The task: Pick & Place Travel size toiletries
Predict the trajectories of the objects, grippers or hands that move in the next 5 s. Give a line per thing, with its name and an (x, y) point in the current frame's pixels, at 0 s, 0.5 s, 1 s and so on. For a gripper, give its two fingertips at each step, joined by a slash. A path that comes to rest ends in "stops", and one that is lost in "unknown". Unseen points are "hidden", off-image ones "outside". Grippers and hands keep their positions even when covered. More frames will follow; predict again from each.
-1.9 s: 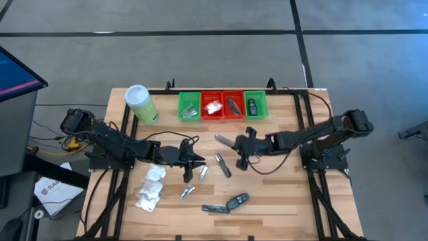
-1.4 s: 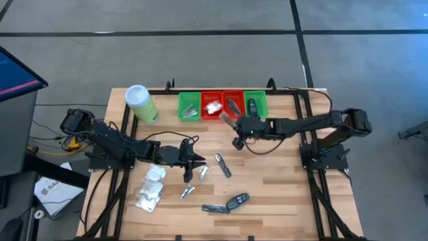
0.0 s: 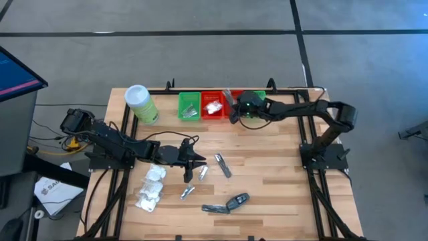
clear bag of white toiletries: (154, 174) (154, 174) (154, 174) (154, 174) hidden (155, 174) (155, 174) (156, 172) (157, 170) (158, 168) (158, 166)
robot's left gripper: (206, 160)/(206, 163) (206, 160)/(206, 163) (205, 163)/(206, 166) (182, 172)/(183, 175) (157, 194)/(158, 195) (148, 195)/(149, 196) (149, 189)/(149, 190) (148, 184)/(148, 185) (147, 183)/(147, 185) (150, 174)/(150, 174) (150, 177)/(151, 179)
robot's right gripper: (232, 106)/(232, 106) (232, 106)/(232, 106) (230, 107)/(233, 105) (225, 112)/(227, 108) (224, 115)/(227, 112) stops

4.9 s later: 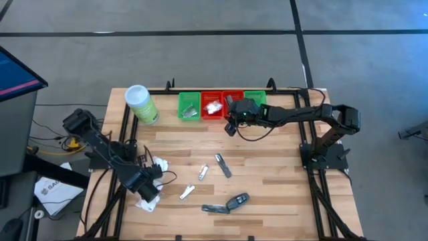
clear bag of white toiletries: (158, 166) (158, 166) (158, 166) (158, 166) (158, 165) (157, 165) (157, 164) (160, 164) (162, 163) (163, 162) (164, 160)
robot's left gripper: (149, 176)/(150, 177) (148, 176)/(149, 181) (145, 173)/(146, 177) (146, 173)/(146, 177) (147, 171)/(148, 175) (146, 168)/(147, 172) (148, 171)/(148, 171) (152, 172)/(152, 172) (147, 168)/(149, 172) (148, 163)/(152, 171) (155, 162)/(160, 168)

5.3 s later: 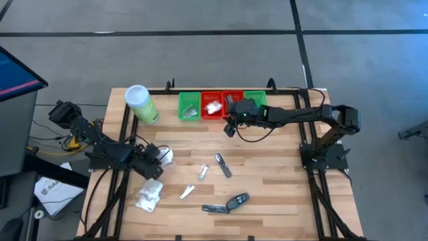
clear bag of white toiletries: (165, 157) (174, 159) (182, 161) (186, 159) (192, 159) (197, 159) (198, 161) (199, 160) (203, 150) (207, 121) (204, 107)
robot's left gripper: (159, 161)/(161, 163) (168, 163)/(168, 163) (176, 165)/(176, 165) (179, 164)/(179, 164) (184, 162)/(184, 162) (193, 163)/(193, 163) (193, 163)/(193, 163) (193, 162)/(193, 163) (189, 153)/(188, 157) (191, 156)/(191, 160) (197, 161)/(197, 164)
robot's right gripper: (222, 117)/(224, 114) (222, 118)/(224, 114) (215, 139)/(215, 134) (208, 154)/(207, 145) (207, 165)/(205, 152) (207, 168)/(205, 155) (204, 164)/(203, 158) (204, 160)/(204, 160) (210, 149)/(210, 149) (212, 120)/(212, 120) (208, 107)/(208, 107)

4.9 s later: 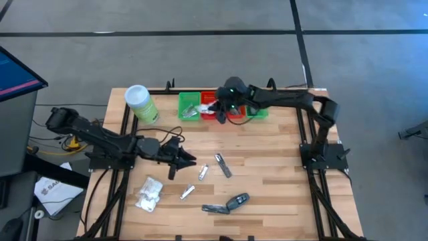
clear bag of white toiletries: (203, 108) (207, 102) (210, 96) stops
robot's left gripper: (197, 159)/(196, 163) (196, 165)/(195, 168) (196, 163)/(196, 167) (196, 163)/(196, 167) (196, 163)/(196, 167) (196, 163)/(196, 167) (196, 163)/(196, 167) (195, 167)/(195, 171) (184, 185)/(183, 189) (161, 207)/(161, 208) (155, 200)/(156, 202)
robot's right gripper: (208, 108)/(208, 108) (210, 99)/(210, 99) (213, 95)/(213, 95) (212, 95)/(212, 95) (213, 95)/(213, 95) (214, 92)/(215, 90) (215, 85)/(217, 84) (212, 84)/(213, 82) (205, 129)/(205, 126) (210, 152)/(210, 149) (210, 149)/(210, 146)

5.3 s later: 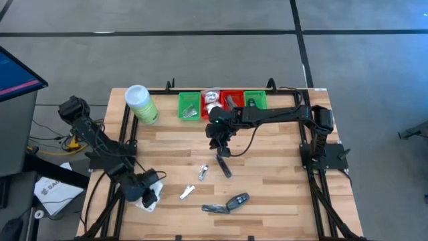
clear bag of white toiletries: (152, 188) (152, 188) (152, 188) (152, 188) (152, 188) (152, 188) (153, 188) (155, 187) (162, 184) (179, 178) (187, 175)
robot's left gripper: (155, 198)/(157, 200) (158, 193)/(161, 196) (168, 197)/(169, 200) (163, 205)/(165, 208) (153, 189)/(155, 192) (153, 191)/(157, 194) (152, 189)/(158, 194) (155, 193)/(155, 193) (160, 187)/(160, 187) (179, 179)/(179, 179) (185, 178)/(185, 178)
robot's right gripper: (210, 149)/(210, 146) (210, 149)/(209, 146) (210, 149)/(210, 146) (210, 149)/(210, 146) (210, 149)/(210, 146) (210, 149)/(210, 146) (210, 149)/(210, 146) (210, 149)/(209, 146) (205, 158)/(204, 155) (198, 171)/(196, 168) (197, 173)/(194, 166)

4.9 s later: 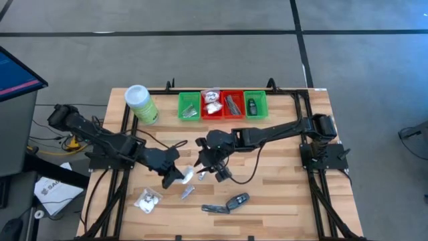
clear bag of white toiletries: (187, 175) (189, 174) (191, 174) (191, 171) (191, 159) (193, 139) (199, 123) (205, 105) (209, 96) stops
robot's left gripper: (184, 178)/(184, 178) (187, 175)/(187, 175) (188, 174)/(188, 174) (186, 172)/(187, 173) (183, 166)/(183, 167) (182, 166)/(182, 168) (184, 164)/(184, 166) stops
robot's right gripper: (197, 172)/(194, 167) (195, 180)/(189, 169) (193, 174)/(192, 172) (194, 174)/(194, 173) (194, 157)/(194, 156) (196, 140)/(196, 140) (201, 121)/(201, 120) (208, 104)/(208, 104) (210, 96)/(210, 95) stops

